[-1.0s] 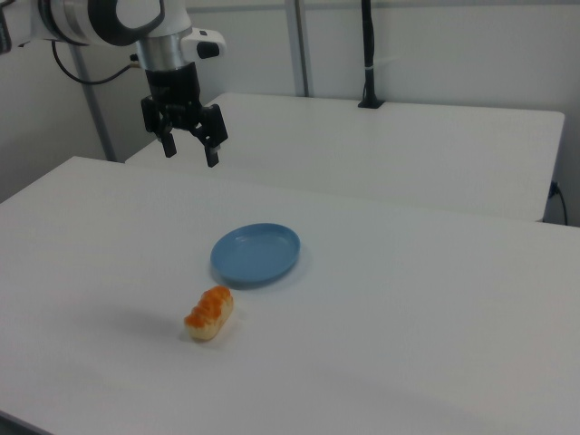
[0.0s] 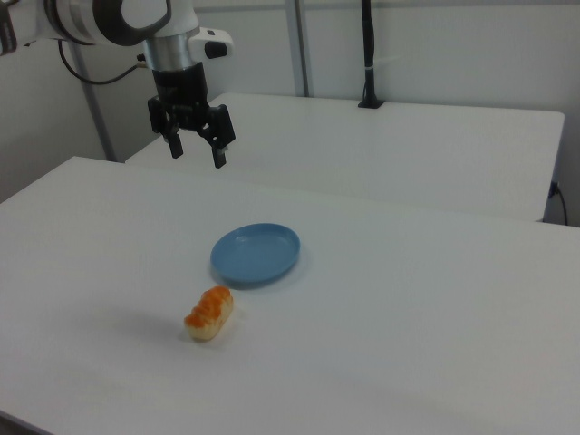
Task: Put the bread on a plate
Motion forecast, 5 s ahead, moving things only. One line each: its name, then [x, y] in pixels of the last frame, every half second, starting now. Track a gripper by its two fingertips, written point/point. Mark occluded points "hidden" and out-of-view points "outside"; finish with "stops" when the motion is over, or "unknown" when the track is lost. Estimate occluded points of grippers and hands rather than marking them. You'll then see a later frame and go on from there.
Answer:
orange-topped bread roll: [209, 314] [209, 314] [209, 314] [209, 314] [209, 314] [209, 314] [209, 314] [209, 313] [207, 313] [210, 292] [214, 261]
gripper: [221, 167]/[182, 158] [219, 170]/[180, 162] [217, 180]/[177, 172] [222, 215]/[181, 211] [218, 251]/[177, 248] [214, 276]/[173, 273] [224, 299]/[183, 299] [228, 316]/[189, 315] [224, 323]/[197, 322] [220, 323]/[204, 323] [228, 277]/[212, 277]

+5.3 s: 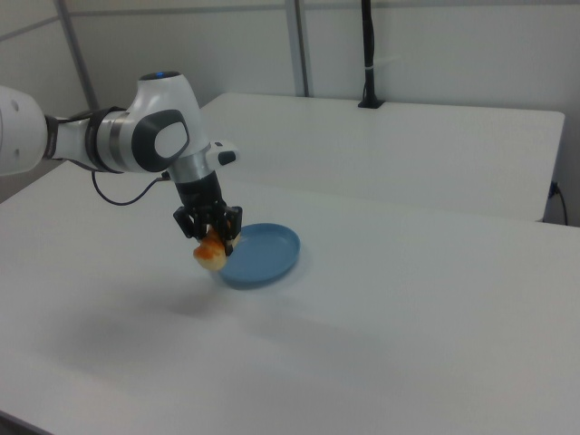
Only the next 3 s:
orange-topped bread roll: [217, 246] [230, 245] [244, 244] [256, 244] stops
gripper: [231, 255]/[215, 254] [247, 237]/[231, 236] [263, 249]/[246, 248] [272, 244]/[240, 240] [267, 205]/[234, 200] [232, 169]/[196, 164] [221, 175]/[184, 169]

